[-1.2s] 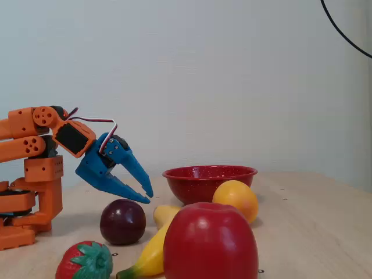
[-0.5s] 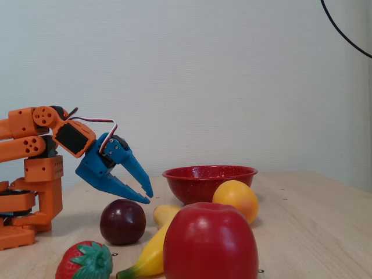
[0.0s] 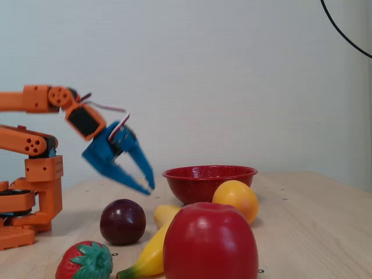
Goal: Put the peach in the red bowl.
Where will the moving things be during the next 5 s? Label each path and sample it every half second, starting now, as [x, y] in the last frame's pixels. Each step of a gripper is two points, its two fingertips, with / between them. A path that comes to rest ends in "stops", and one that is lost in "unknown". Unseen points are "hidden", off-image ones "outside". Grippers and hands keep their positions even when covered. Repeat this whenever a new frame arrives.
yellow-orange peach: [235, 203] [235, 203] [235, 203] [235, 203] [235, 203] [235, 203] [236, 203] [236, 203] [237, 204] [238, 204] [235, 194]
blue gripper: [149, 194]/[153, 188] [171, 181]/[176, 176] [188, 179]/[218, 167] [197, 192]/[258, 167] [198, 213]/[274, 181] [205, 224]/[282, 190] [209, 226]/[280, 196] [211, 226]/[274, 203] [212, 226]/[270, 208] [213, 224]/[268, 207] [212, 214]/[265, 197]

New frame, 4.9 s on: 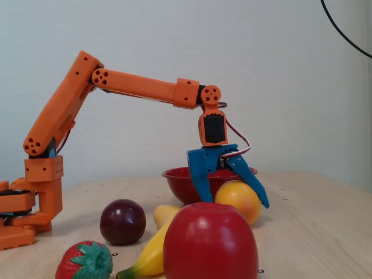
yellow-orange peach: [237, 204] [227, 154] [214, 111] [204, 127] [210, 170] [210, 183] stops
blue gripper: [213, 224]/[268, 208] [207, 174]/[256, 154] [200, 132]/[239, 108] [193, 145]/[223, 122] [198, 184]/[229, 167] [196, 189]/[229, 171] [201, 149]/[222, 136] [185, 123]/[192, 117] [146, 135]/[150, 129] [136, 157]/[139, 151] [149, 180]/[151, 173]

